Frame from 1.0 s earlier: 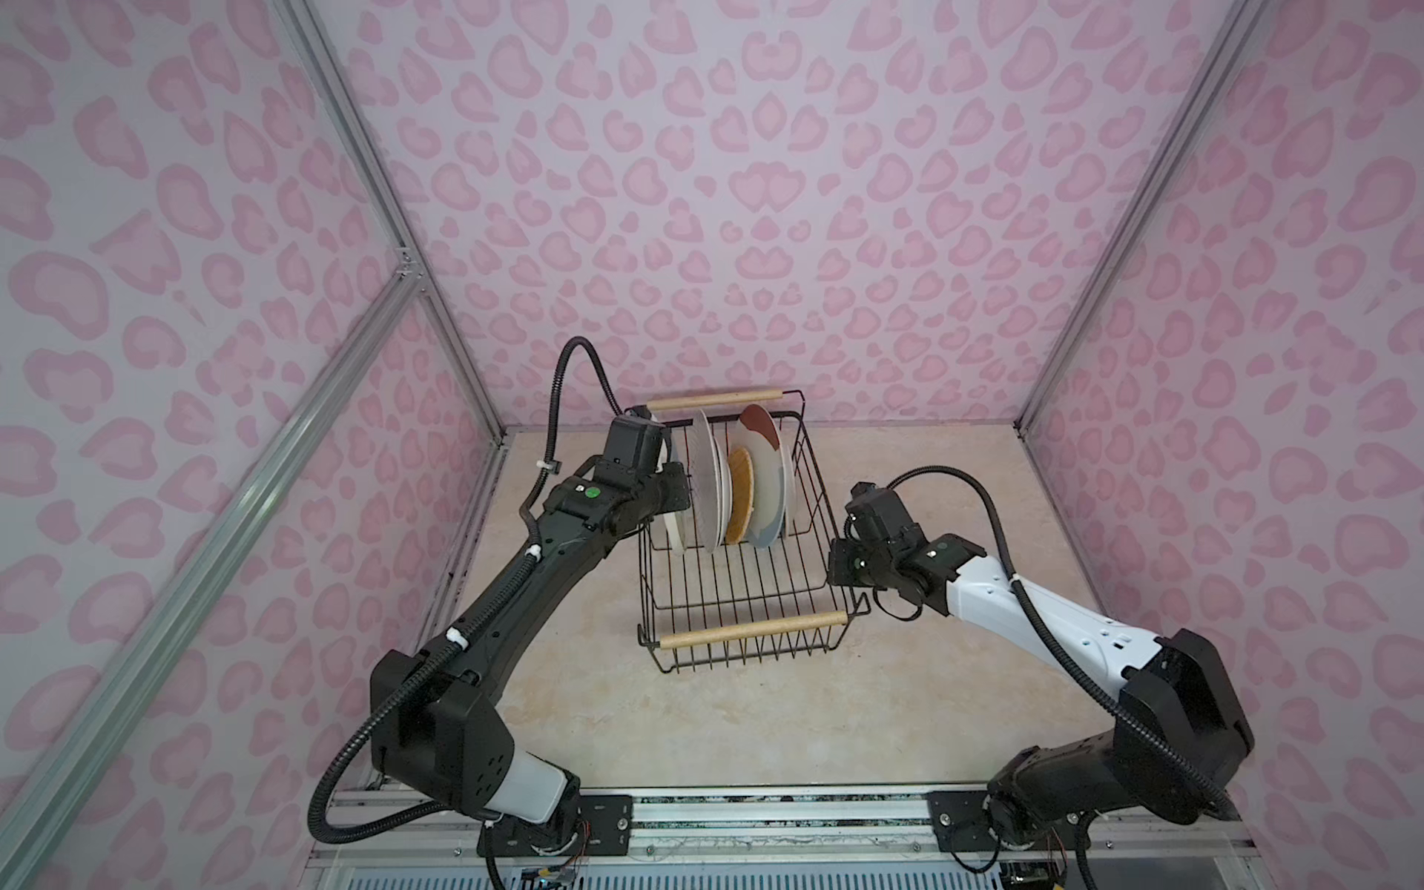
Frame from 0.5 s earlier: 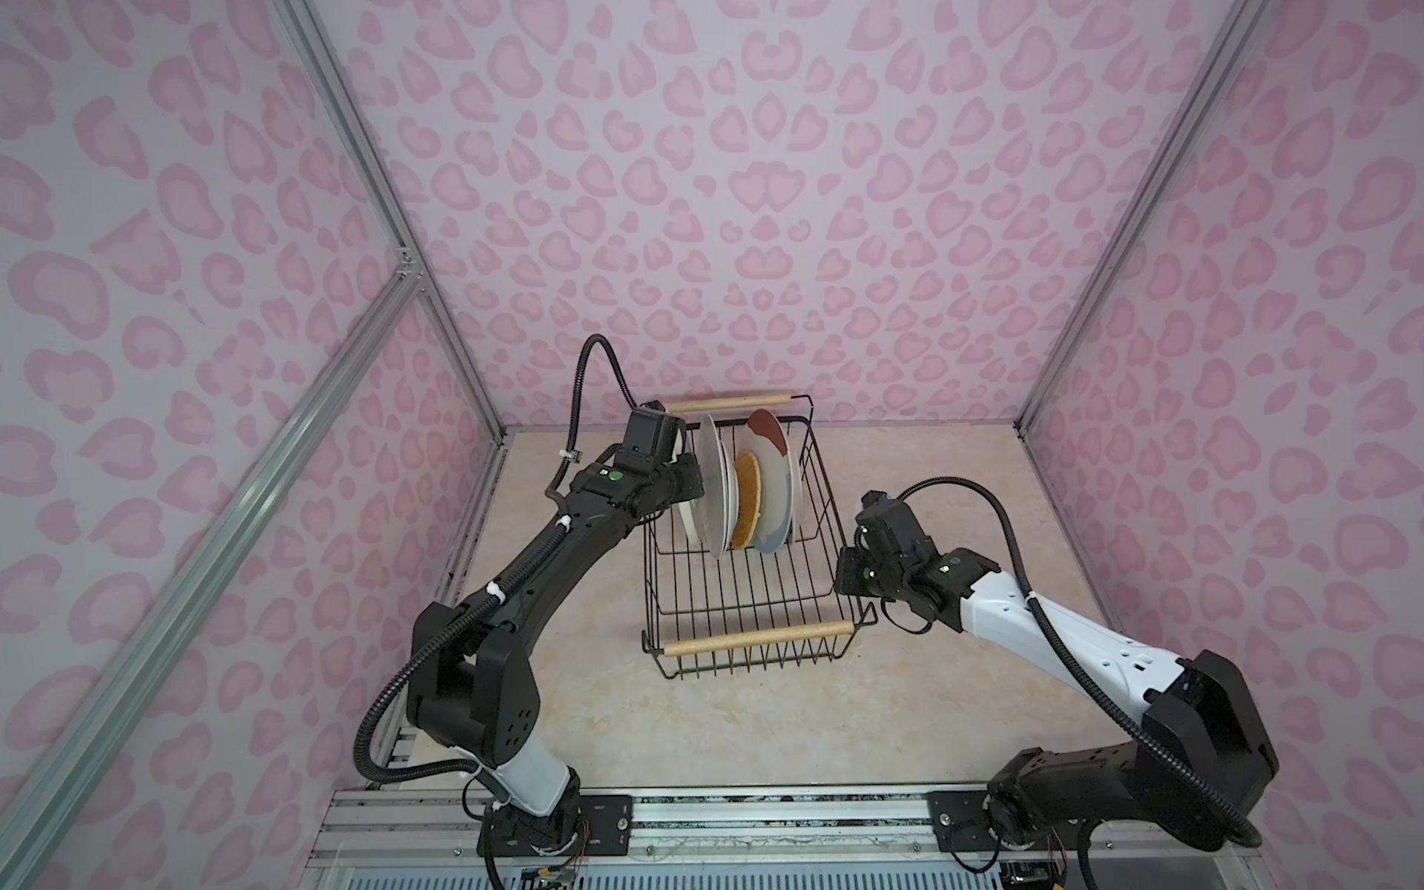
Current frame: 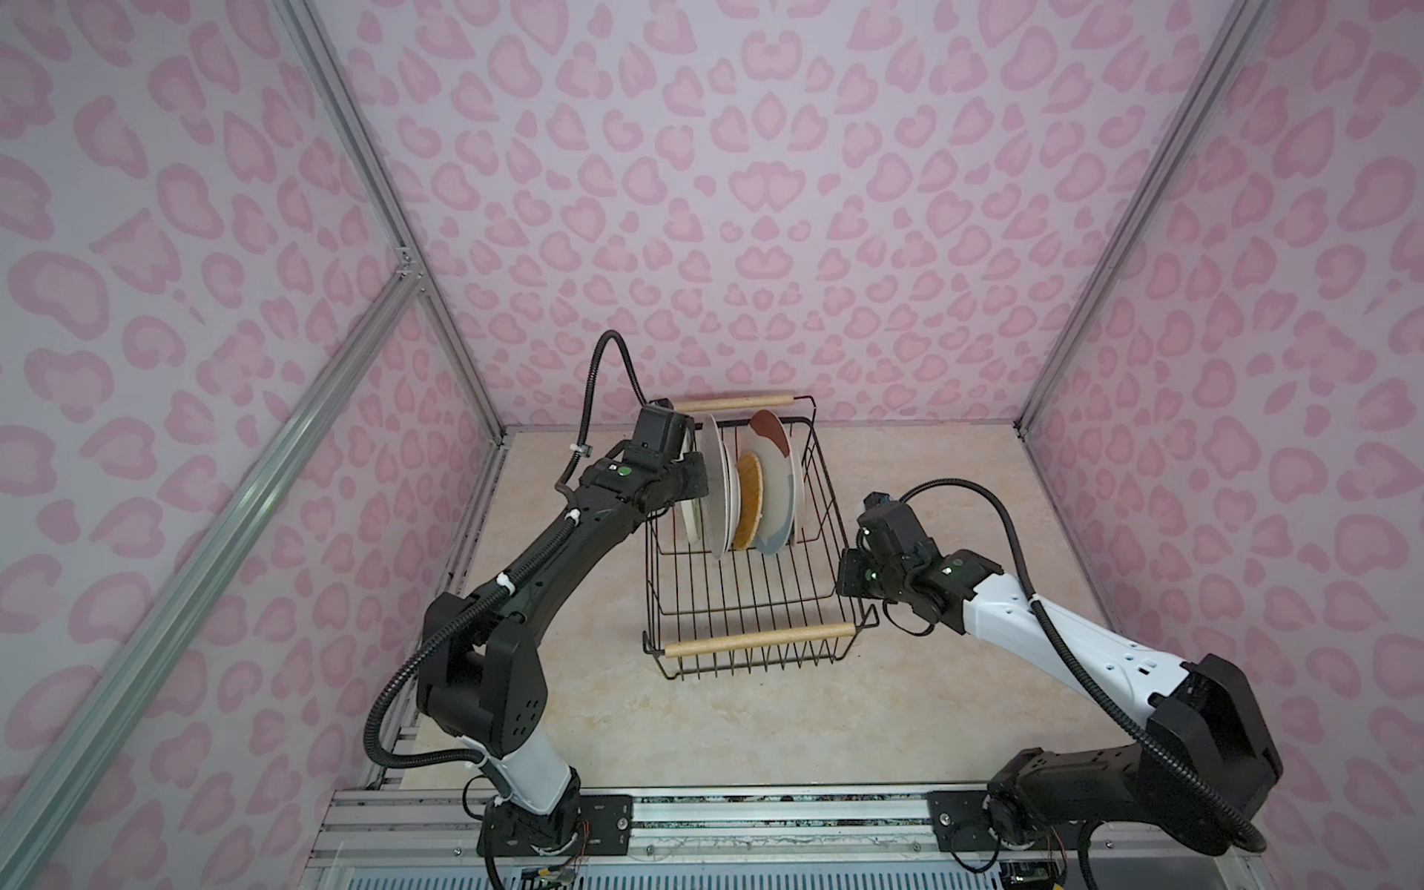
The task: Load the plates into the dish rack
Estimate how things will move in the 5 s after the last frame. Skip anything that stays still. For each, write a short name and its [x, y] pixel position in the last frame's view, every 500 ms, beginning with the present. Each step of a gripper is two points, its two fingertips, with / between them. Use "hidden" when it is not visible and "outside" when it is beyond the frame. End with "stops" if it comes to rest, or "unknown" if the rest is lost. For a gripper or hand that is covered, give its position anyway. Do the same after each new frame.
robot's left gripper: [687, 474]/[695, 473] [691, 482]/[699, 481] [694, 483]/[705, 482] [695, 477]/[714, 475] [688, 466]/[711, 463] [656, 475]/[691, 469] [558, 536]/[617, 515] [518, 588]/[575, 562] [508, 583]/[563, 558] [525, 560]/[580, 544] [534, 550]/[589, 539]
robot's right gripper: [843, 569]/[845, 569] [844, 570]/[846, 571] [844, 570]/[846, 570] [844, 570]/[846, 570] [844, 570]/[847, 570] [833, 539]/[878, 548] [941, 486]/[1001, 503] [963, 559]/[1022, 577] [963, 551]/[1022, 567] [954, 537]/[1013, 550] [941, 535]/[998, 541]

